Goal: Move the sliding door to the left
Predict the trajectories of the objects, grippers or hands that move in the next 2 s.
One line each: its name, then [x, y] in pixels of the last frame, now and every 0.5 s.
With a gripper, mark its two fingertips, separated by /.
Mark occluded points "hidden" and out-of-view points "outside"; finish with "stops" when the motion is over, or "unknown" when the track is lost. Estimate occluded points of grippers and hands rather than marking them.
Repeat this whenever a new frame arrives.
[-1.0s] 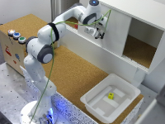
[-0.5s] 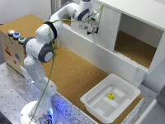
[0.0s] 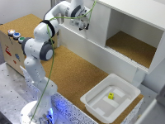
white sliding door: [85, 17] [83, 16] stops
gripper: [82, 21]/[80, 20] [78, 18]/[74, 16] [77, 21]/[69, 18] [74, 27]/[67, 24] [74, 32]/[68, 29]

